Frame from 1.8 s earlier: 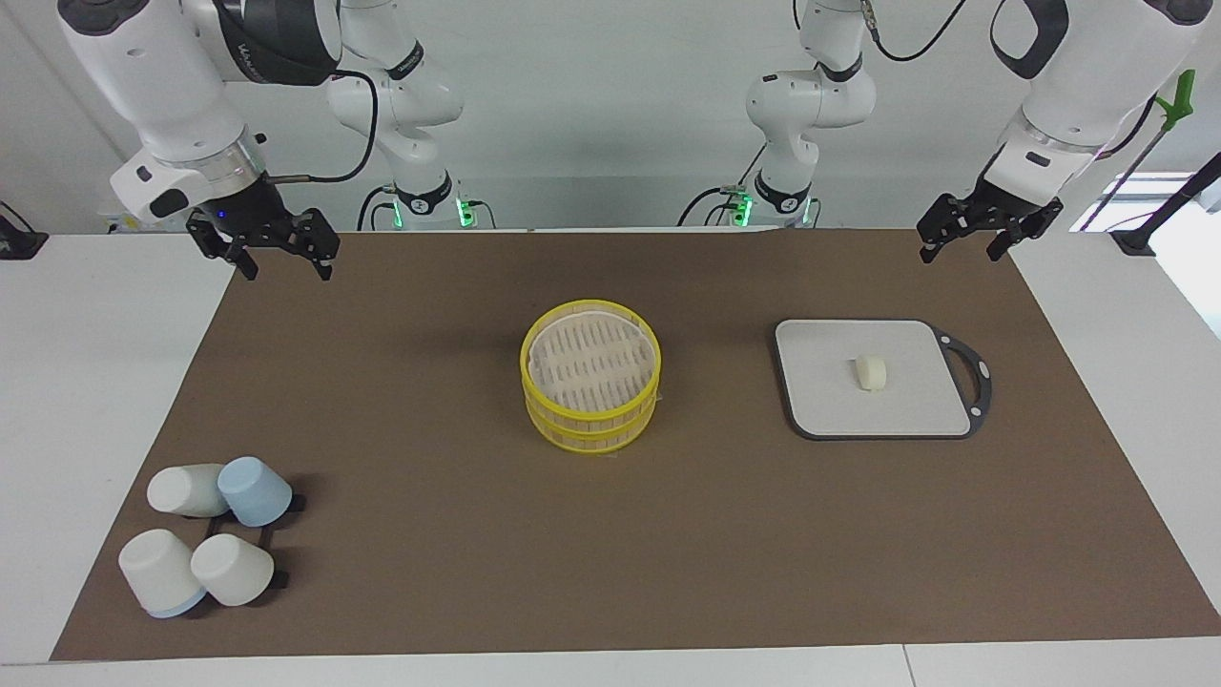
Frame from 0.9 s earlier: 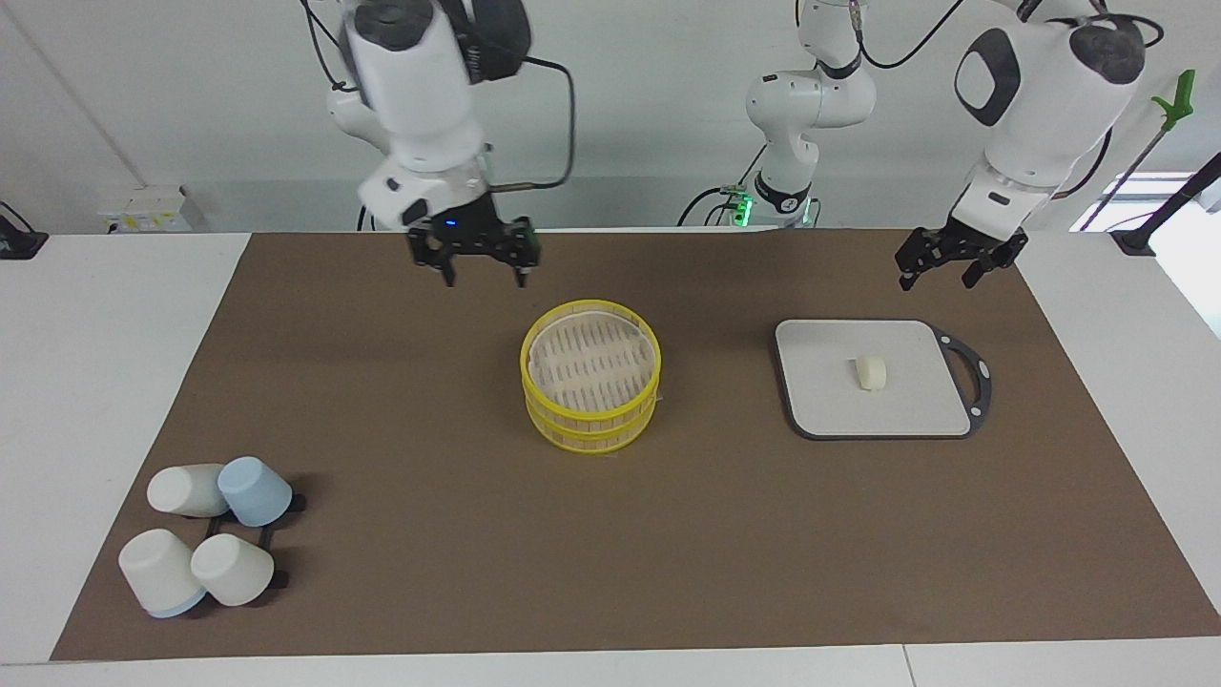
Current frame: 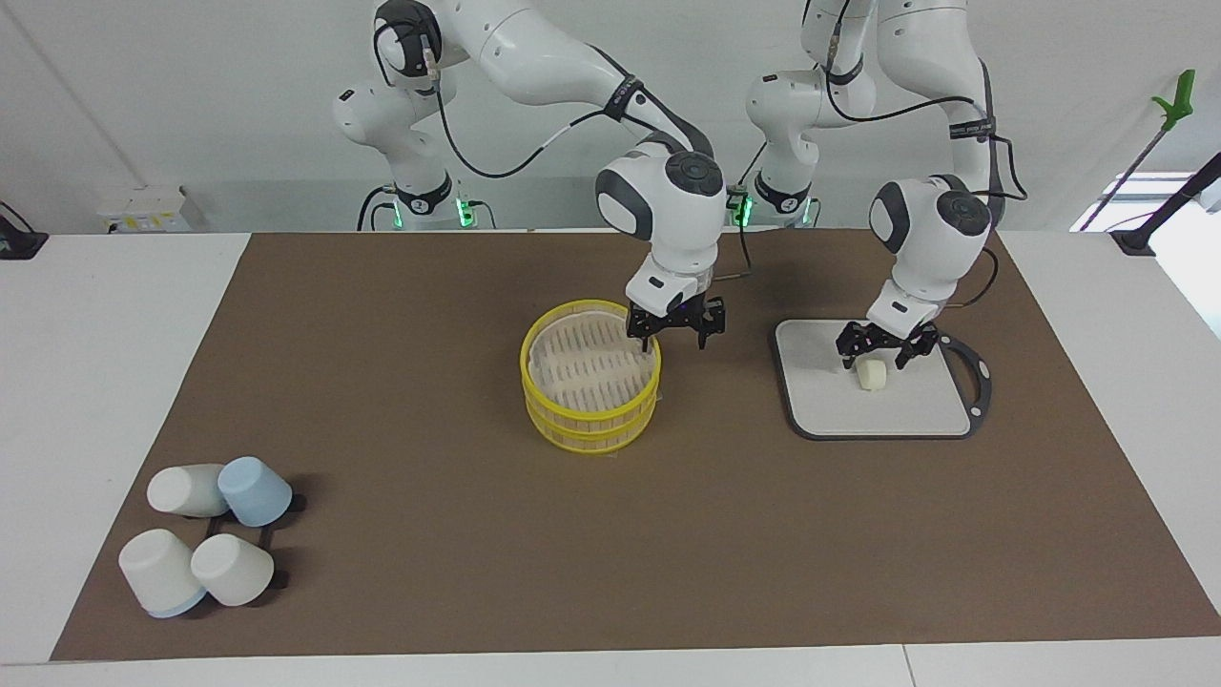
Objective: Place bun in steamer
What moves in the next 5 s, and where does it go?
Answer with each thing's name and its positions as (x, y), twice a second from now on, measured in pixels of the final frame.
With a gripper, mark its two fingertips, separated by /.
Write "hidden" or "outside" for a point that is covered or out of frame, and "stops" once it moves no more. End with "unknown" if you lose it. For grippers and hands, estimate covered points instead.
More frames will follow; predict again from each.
yellow-rimmed steamer lid: (591, 363) (593, 363) (459, 369) (325, 366) (250, 355) (255, 351) (301, 357) (482, 354) (574, 360) (590, 366) (591, 366)
small white bun: (870, 372) (873, 374) (871, 372) (788, 372) (647, 380) (609, 391) (607, 392) (607, 391) hidden hidden hidden
robot's left gripper: (848, 366)/(896, 366) (863, 373)/(881, 373) (874, 371)/(892, 371) (769, 371)/(786, 367) (617, 378)/(633, 374) (600, 391)/(620, 387) (599, 377)/(650, 367) (819, 320)/(873, 307) (929, 290)/(986, 284) (928, 276)/(985, 270) (926, 274)/(983, 269)
robot's right gripper: (646, 350)/(698, 348) (647, 352)/(668, 350) (593, 344)/(597, 343) (386, 328)/(392, 326) (319, 320)/(325, 318) (330, 317)/(335, 315) (347, 321)/(353, 319) (576, 328)/(581, 327) (649, 356)/(654, 355) stops

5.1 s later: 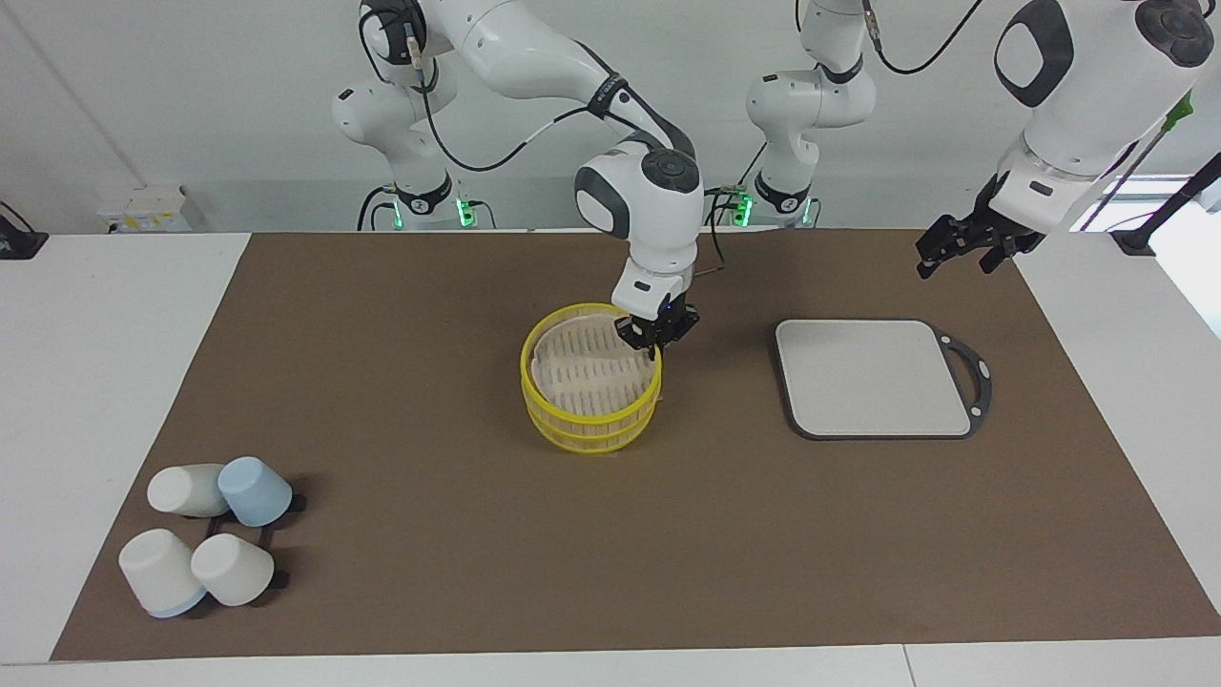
robot's right gripper: (650, 359)/(655, 358) (649, 359)/(654, 358) (649, 359)/(653, 358) (652, 359)/(657, 358) (654, 359)/(658, 358) (650, 357)/(654, 356) (650, 357)/(655, 356) (631, 358)/(674, 352) (506, 354)/(568, 356) (321, 309)/(386, 309) (322, 280)/(388, 280)

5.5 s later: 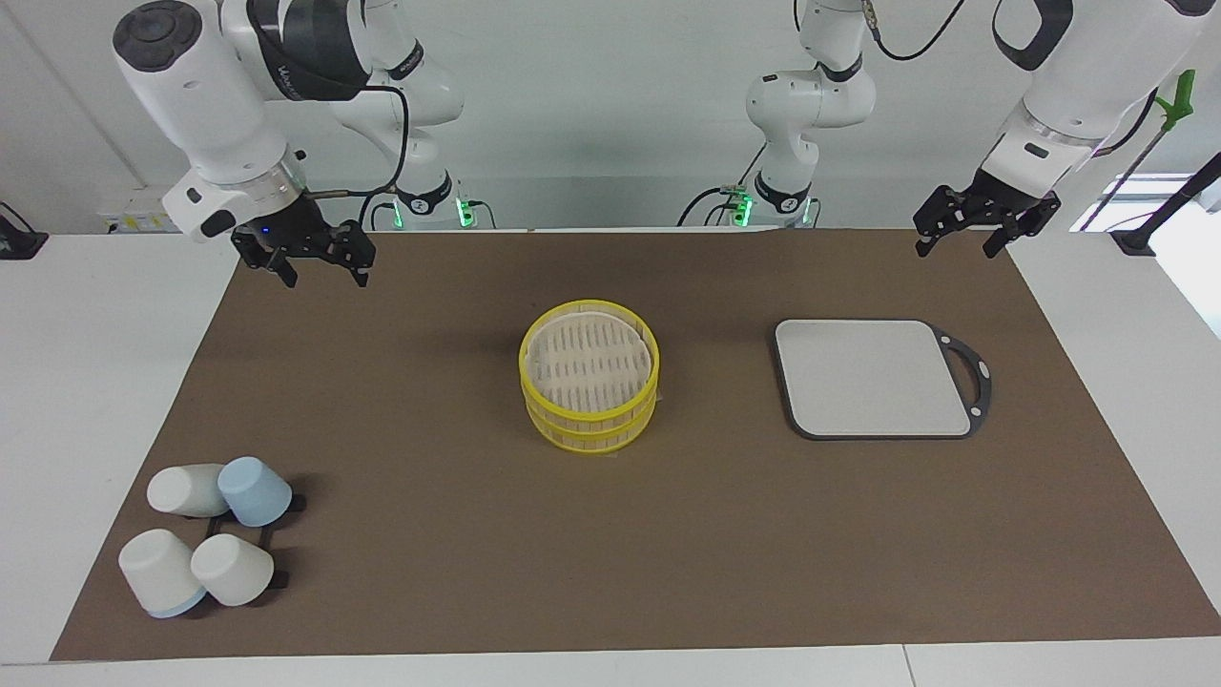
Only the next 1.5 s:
robot's right gripper: (296, 283)/(361, 283) (290, 284)/(356, 283) (275, 284)/(341, 285) (267, 287)/(335, 287)

